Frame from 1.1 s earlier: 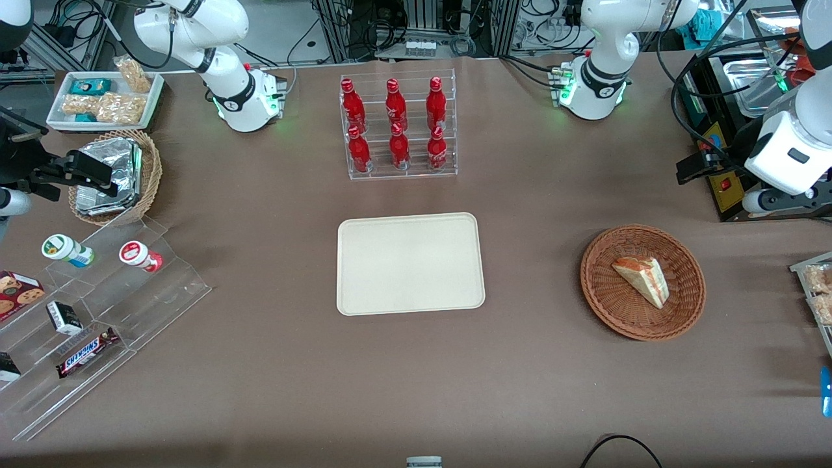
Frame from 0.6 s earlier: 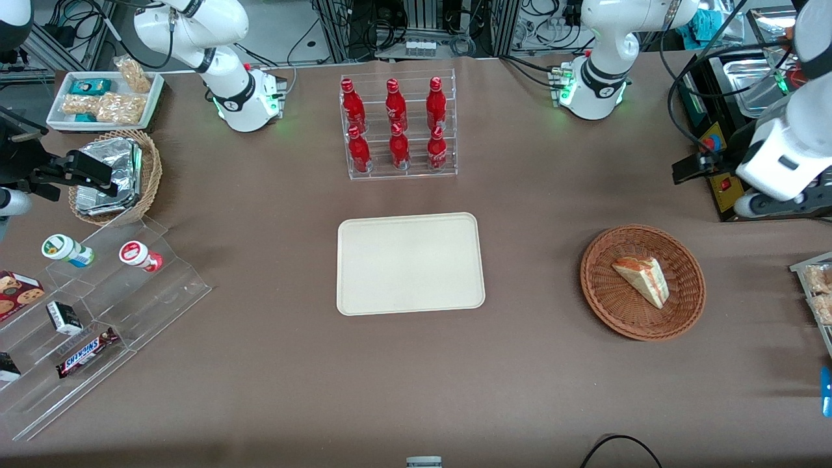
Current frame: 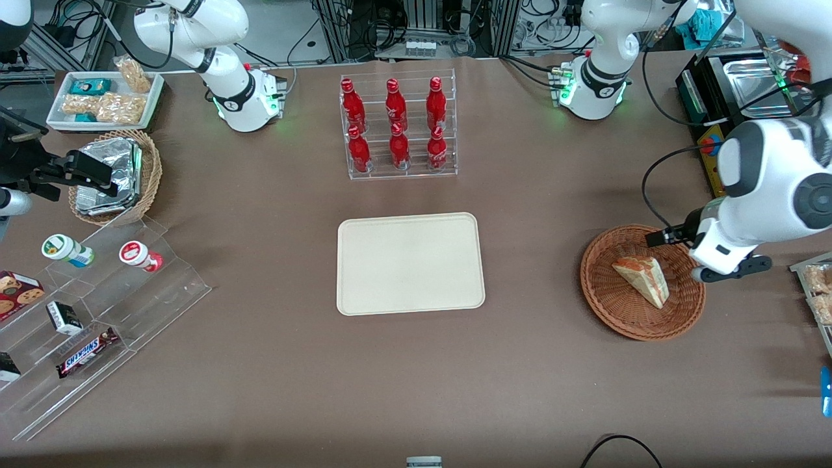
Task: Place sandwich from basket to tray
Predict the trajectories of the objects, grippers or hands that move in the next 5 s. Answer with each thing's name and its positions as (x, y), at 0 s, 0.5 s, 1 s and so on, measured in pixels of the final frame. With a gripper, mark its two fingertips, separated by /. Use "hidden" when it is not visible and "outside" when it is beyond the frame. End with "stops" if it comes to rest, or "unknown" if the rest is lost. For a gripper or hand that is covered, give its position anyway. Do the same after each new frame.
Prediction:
triangular sandwich: (643, 279) (643, 279) (643, 279) (634, 274) (610, 263) (528, 264) (447, 265) (417, 264) (410, 262) stops
gripper: (650, 242)/(689, 233) (650, 269)/(676, 245) (644, 290)/(654, 259) (637, 278)/(643, 262) (610, 250)/(616, 247) (532, 248)/(538, 247) (441, 248)/(447, 247) (403, 240)/(408, 239) (400, 246)/(414, 243) (414, 237)/(450, 225) (497, 234)/(536, 223)

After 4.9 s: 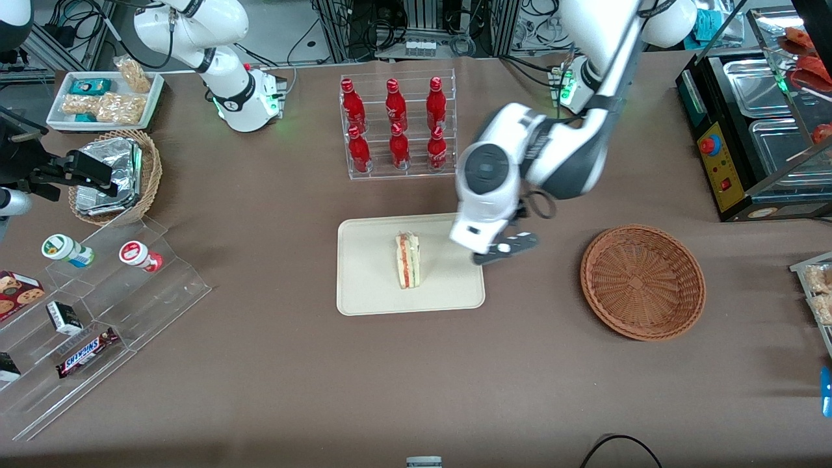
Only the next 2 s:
gripper: (477, 236)/(515, 223) (572, 208)/(616, 204) (613, 177)/(661, 175) (631, 179)/(680, 177) (666, 182)/(717, 177)

